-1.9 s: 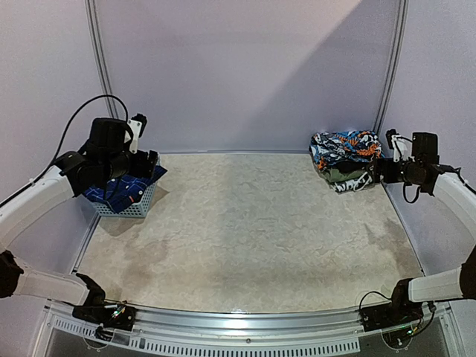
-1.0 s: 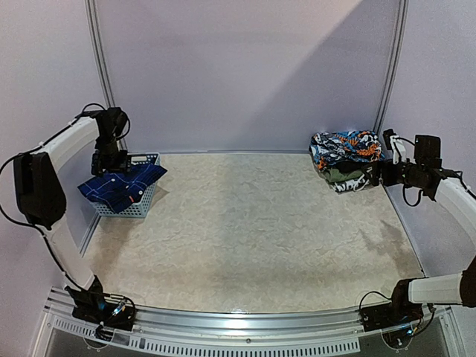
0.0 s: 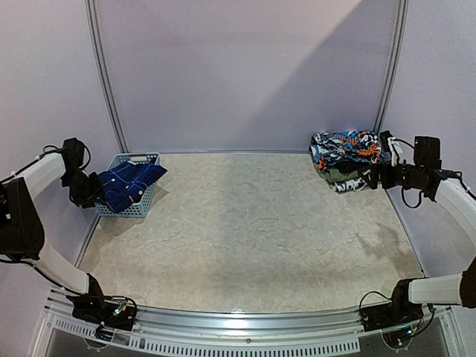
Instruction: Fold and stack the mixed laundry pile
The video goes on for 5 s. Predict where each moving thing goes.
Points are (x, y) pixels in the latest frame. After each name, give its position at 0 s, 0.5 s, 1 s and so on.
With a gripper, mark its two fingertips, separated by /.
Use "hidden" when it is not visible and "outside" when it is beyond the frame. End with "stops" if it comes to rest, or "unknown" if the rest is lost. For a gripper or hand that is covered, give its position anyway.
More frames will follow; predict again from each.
blue plaid shirt: (123, 186) (123, 176) (144, 152) (232, 145) (250, 211) (251, 214) (251, 214) (245, 213) (240, 213) (265, 197) (273, 206)
robot's left gripper: (95, 205)/(104, 198) (100, 201)/(104, 198) (123, 99)/(123, 99) (225, 79)/(225, 79) (210, 144)/(219, 143) (174, 168)/(189, 167) (169, 206)/(184, 208) (151, 195)/(166, 195) (132, 184)/(149, 184) (153, 188)/(171, 193) (193, 210)/(209, 218)
robot's right gripper: (358, 172)/(378, 167) (357, 174)/(377, 168) (357, 174)/(376, 169) (356, 177)/(374, 171) (330, 187)/(337, 166) (288, 260)/(283, 239) (275, 262)/(268, 236) (248, 246)/(247, 244) (223, 144)/(223, 143) (356, 150)/(361, 152) (332, 184)/(338, 173)

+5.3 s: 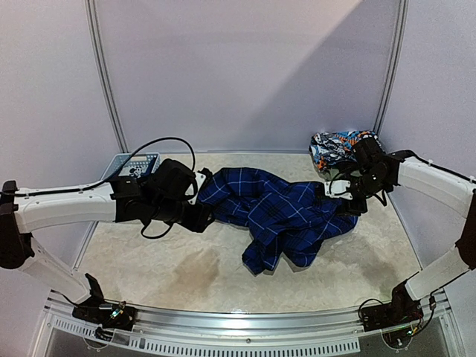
blue plaid shirt: (279, 213) (279, 213) (280, 213) (281, 211) (281, 212) (284, 209) (294, 211) (302, 225) (303, 231) stops
robot's left gripper: (199, 212)/(215, 219) (200, 212)/(216, 218) (217, 232)/(233, 244) (243, 251)/(258, 265) (246, 252)/(253, 257) (235, 215)/(235, 215) (210, 54)/(210, 54) (206, 156)/(217, 161) (198, 172)/(211, 175) (205, 199)/(217, 200) (210, 206)/(224, 207)
robot's right gripper: (336, 215)/(334, 197) (334, 220)/(329, 203) (318, 201)/(318, 200) (316, 165)/(316, 164) (317, 171)/(317, 171) (317, 174)/(318, 174) (328, 146)/(328, 145) (346, 167)/(346, 167) stops

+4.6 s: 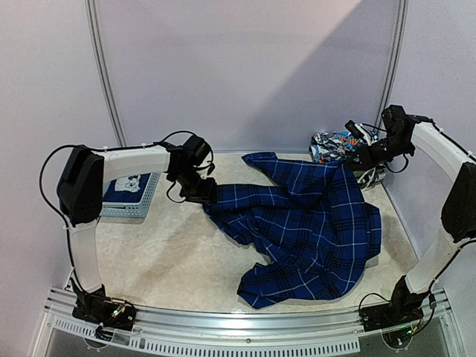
blue plaid shirt: (303, 231) (303, 231) (303, 231) (303, 231) (302, 229) (277, 184) (261, 155) (259, 169) (270, 161) (259, 140) (248, 119)
robot's left gripper: (205, 202)/(217, 203) (209, 209)/(222, 210) (210, 213)/(222, 213) (216, 210)/(222, 210) (212, 190)/(212, 190) (158, 103)/(158, 103) (135, 78)/(135, 78) (100, 74)/(100, 74) (103, 27)/(103, 27) (134, 75)/(134, 75) (120, 59)/(120, 59)
robot's right gripper: (344, 166)/(344, 166) (344, 167)/(344, 167) (343, 167)/(343, 167) (342, 169)/(343, 169) (345, 161)/(345, 161) (364, 112)/(364, 112) (383, 70)/(384, 69) (421, 70)/(422, 69) (412, 42)/(412, 42) (376, 72)/(376, 72) (375, 61)/(376, 60)

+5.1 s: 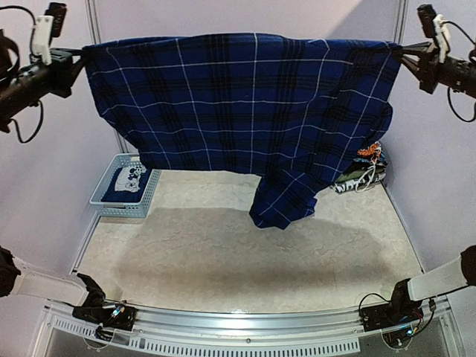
blue plaid shirt: (245, 113) (254, 141) (259, 198) (262, 242) (262, 240) (263, 241) (262, 241) (256, 244) (251, 247) stops
robot's left gripper: (92, 54)/(92, 54) (43, 29)/(43, 29) (149, 98)/(149, 98) (178, 166)/(178, 166) (169, 150)/(178, 156) (167, 188)/(182, 195) (176, 248)/(187, 253) (160, 272)/(171, 275) (139, 279)/(150, 279) (154, 215)/(175, 219) (170, 182)/(187, 181)
robot's right gripper: (393, 52)/(393, 51) (454, 13)/(454, 12) (358, 83)/(359, 83) (332, 160)/(333, 160) (325, 150)/(334, 147) (345, 164)/(361, 156) (339, 246)/(346, 232) (333, 273)/(334, 258) (313, 283)/(310, 270) (328, 164)/(337, 153) (319, 181)/(331, 176)

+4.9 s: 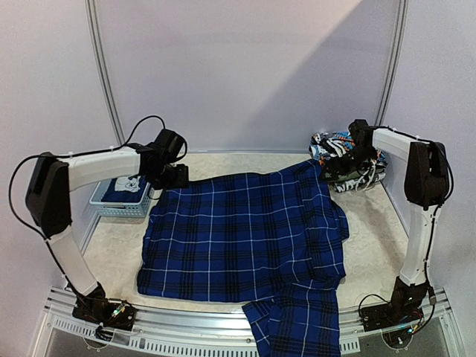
blue plaid shirt: (251, 247) (250, 248) (250, 249) (247, 253) (245, 257) (245, 257) (248, 251) (253, 243) stops
robot's left gripper: (168, 184)/(186, 182) (178, 191)/(193, 190) (177, 189)/(191, 187) (169, 196)/(181, 194) (180, 157)/(195, 157) (182, 222)/(197, 225) (188, 217)/(202, 220) (188, 182)/(204, 186) (181, 227)/(192, 240) (184, 247)/(187, 264) (144, 260)/(143, 277)
robot's right gripper: (319, 179)/(330, 174) (328, 207)/(340, 202) (338, 213)/(343, 210) (341, 234)/(346, 231) (348, 210)/(363, 200) (329, 252)/(334, 237) (323, 234)/(329, 220) (327, 216)/(336, 202) (348, 257)/(348, 234) (355, 276)/(351, 253) (345, 281)/(338, 259)

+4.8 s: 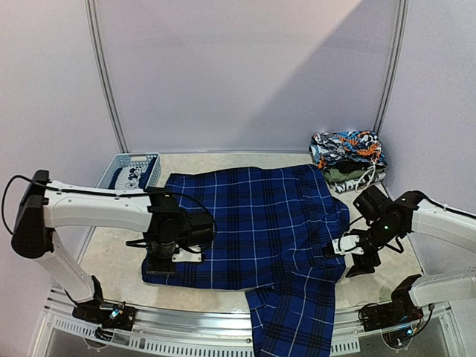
blue plaid shirt: (254, 241) (254, 241) (254, 241) (254, 241) (254, 241) (255, 240) (256, 239) (257, 238) (259, 237) (260, 235) (261, 231)
robot's left gripper: (159, 256)/(158, 273) (137, 264)/(135, 278) (147, 269)/(145, 282) (150, 280)/(149, 284) (150, 275)/(150, 275) (149, 269)/(149, 269) (149, 268)/(149, 268) (146, 260)/(146, 260) (149, 256)/(149, 256) (151, 229)/(151, 229) (164, 217)/(164, 217)
robot's right gripper: (347, 276)/(341, 254) (344, 286)/(335, 266) (347, 284)/(338, 262) (346, 283)/(338, 262) (351, 284)/(342, 262) (342, 277)/(336, 263) (339, 267)/(339, 267) (348, 261)/(348, 260) (348, 258)/(348, 258) (343, 234)/(343, 234) (338, 224)/(338, 224)

